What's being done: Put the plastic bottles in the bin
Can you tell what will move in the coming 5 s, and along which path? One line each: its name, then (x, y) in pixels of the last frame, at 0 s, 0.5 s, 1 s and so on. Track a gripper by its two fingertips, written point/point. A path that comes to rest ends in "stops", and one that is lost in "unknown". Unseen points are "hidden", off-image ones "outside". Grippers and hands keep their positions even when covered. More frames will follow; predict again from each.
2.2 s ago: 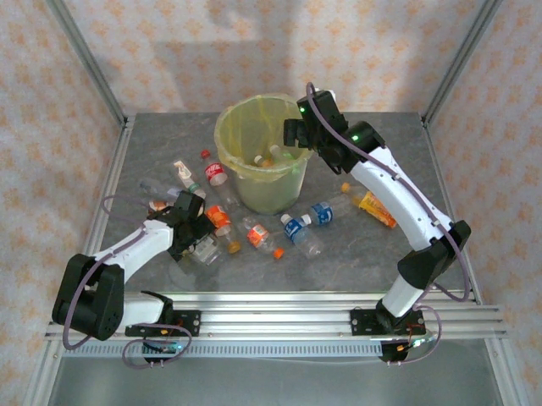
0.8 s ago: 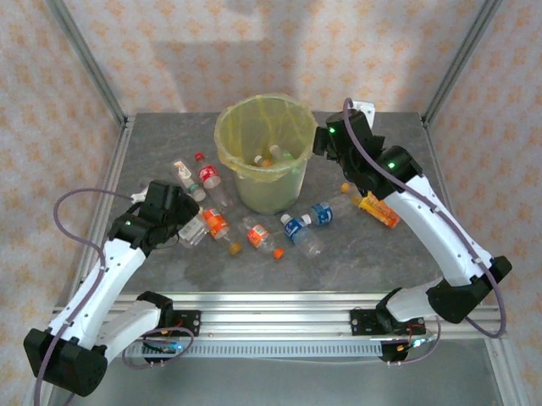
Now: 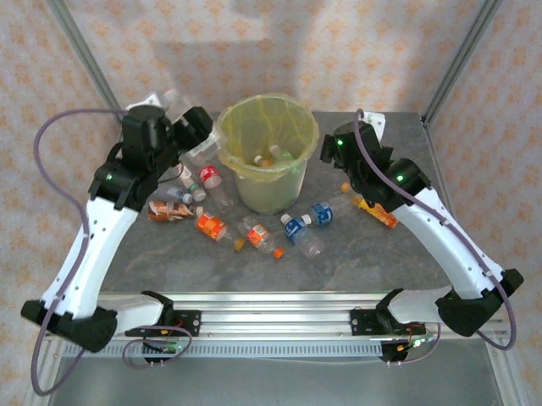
clear square bottle with white label: (191, 129) (258, 85) (257, 114) (258, 134) (258, 140) (259, 153) (259, 163) stops
robot's left gripper: (182, 130)/(203, 115) (245, 85)/(270, 85) (250, 104)/(272, 114) (253, 121)/(273, 133) (251, 127)/(274, 143) (250, 126)/(274, 142) (230, 95)/(262, 107) (176, 142)/(213, 136) (173, 217)/(199, 198) (194, 234)/(216, 214) (200, 238)/(222, 220)
robot's right gripper: (335, 141)/(372, 149) (340, 145)/(378, 154) (340, 147)/(378, 156) (338, 147)/(375, 157) (335, 148)/(372, 159) (335, 152)/(370, 162) (335, 163)/(371, 171) (339, 167)/(375, 176) (341, 167)/(377, 177) (338, 169)/(373, 178) (337, 169)/(372, 178)

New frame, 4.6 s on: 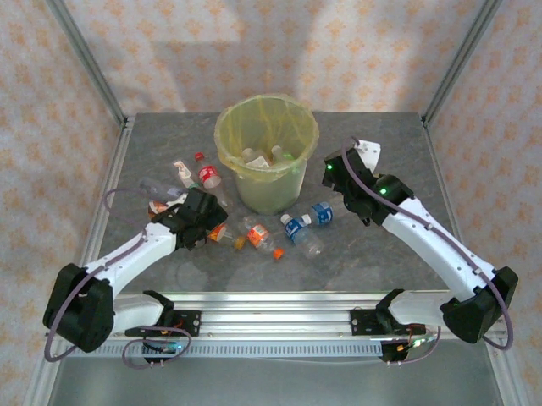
orange-label bottle with yellow cap: (217, 230) (217, 232) (212, 236) (199, 214) (197, 174) (219, 118) (247, 102) (257, 119) (261, 136) (264, 149) (262, 153)
robot's left gripper: (196, 234)/(218, 215) (201, 239)/(222, 222) (202, 242)/(218, 228) (193, 231)/(207, 220) (177, 175)/(195, 167) (206, 99)/(227, 100) (242, 90)/(260, 96) (250, 111)/(266, 120) (252, 126)/(268, 136) (251, 125)/(271, 141) (243, 110)/(267, 125)

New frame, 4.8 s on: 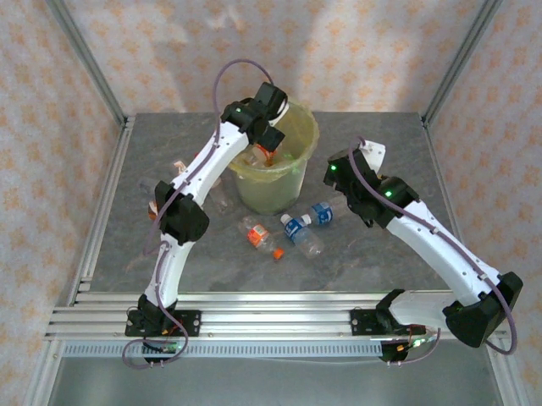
orange-label bottle with orange cap: (259, 237) (259, 237) (259, 237) (259, 237) (259, 237) (257, 238) (255, 239) (251, 225) (255, 185) (268, 104) (257, 121)
robot's left gripper: (250, 123)/(270, 138) (214, 97)/(247, 108) (148, 144)/(188, 134) (96, 186)/(126, 157) (97, 186)/(127, 156) (94, 187)/(124, 156) (93, 188)/(122, 156) (94, 187)/(123, 156) (96, 187)/(125, 156) (103, 184)/(133, 155) (106, 183)/(136, 155)
robot's right gripper: (339, 168)/(374, 178) (329, 180)/(363, 188) (280, 213)/(315, 208) (253, 235)/(281, 222) (244, 239)/(266, 225) (248, 242)/(268, 228) (252, 240)/(264, 231) (242, 225)/(256, 217) (244, 186)/(258, 181) (256, 103)/(272, 104) (248, 110)/(262, 114)

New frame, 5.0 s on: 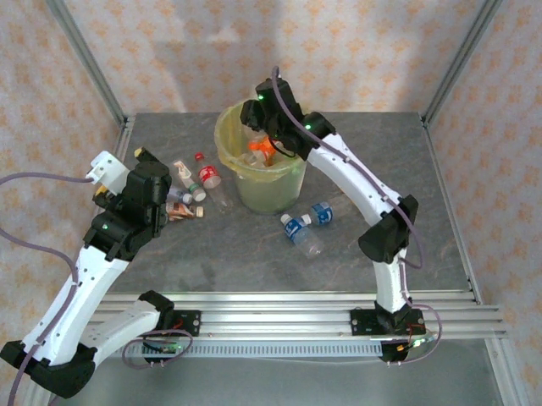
orange-label bottle with orange cap: (257, 121) (262, 136) (267, 150) (269, 158) stops
robot's left gripper: (106, 183)/(136, 155) (107, 183)/(137, 155) (114, 181)/(146, 155) (119, 180)/(150, 155) (119, 182)/(147, 155) (125, 182)/(151, 155) (129, 181)/(156, 155) stops
robot's right gripper: (248, 111)/(262, 115) (243, 116)/(261, 126) (242, 120)/(262, 132) (249, 115)/(275, 125) (303, 150)/(338, 155) (309, 208)/(341, 209) (297, 226)/(321, 227) (294, 231)/(316, 231) (289, 239)/(311, 238) (290, 241)/(309, 241) (293, 233)/(309, 233)

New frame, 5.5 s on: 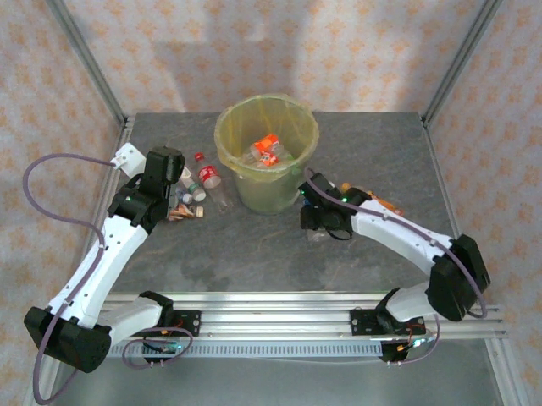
blue-label water bottle: (313, 217) (334, 206) (332, 155) (296, 119) (260, 111) (245, 131) (244, 143) stops
robot's left gripper: (133, 181)/(160, 156) (133, 181)/(160, 155) (133, 181)/(160, 155) (133, 181)/(160, 155) (132, 182)/(158, 156) (128, 183)/(155, 156) (128, 183)/(155, 157) (123, 189)/(148, 162) (139, 202)/(156, 177) (155, 215)/(169, 191) (159, 217)/(171, 194)
robot's right gripper: (308, 220)/(323, 220) (329, 213)/(345, 215) (324, 162)/(340, 166) (279, 119)/(294, 124) (250, 116)/(263, 122) (235, 134)/(251, 140) (234, 135)/(255, 144) (235, 129)/(265, 139) (269, 122)/(303, 130) (310, 139)/(345, 150) (312, 144)/(346, 155)

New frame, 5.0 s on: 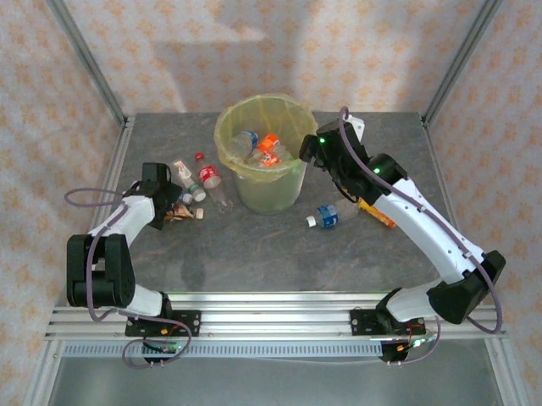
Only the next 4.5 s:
brown coffee bottle: (174, 211) (174, 215) (174, 221) (172, 204) (174, 159) (217, 102) (266, 119) (264, 132) (262, 145) (261, 148)
robot's left gripper: (159, 218)/(171, 194) (159, 228)/(170, 204) (160, 233)/(169, 213) (151, 217)/(159, 202) (157, 151)/(173, 142) (205, 87)/(225, 88) (260, 100)/(276, 109) (252, 114)/(276, 130) (247, 114)/(273, 128) (215, 108)/(250, 118)
robot's right gripper: (312, 144)/(346, 155) (313, 144)/(346, 156) (313, 144)/(346, 156) (316, 144)/(350, 156) (325, 157)/(358, 169) (338, 172)/(371, 186) (342, 184)/(374, 199) (341, 196)/(371, 211) (336, 199)/(365, 215) (327, 204)/(353, 221)

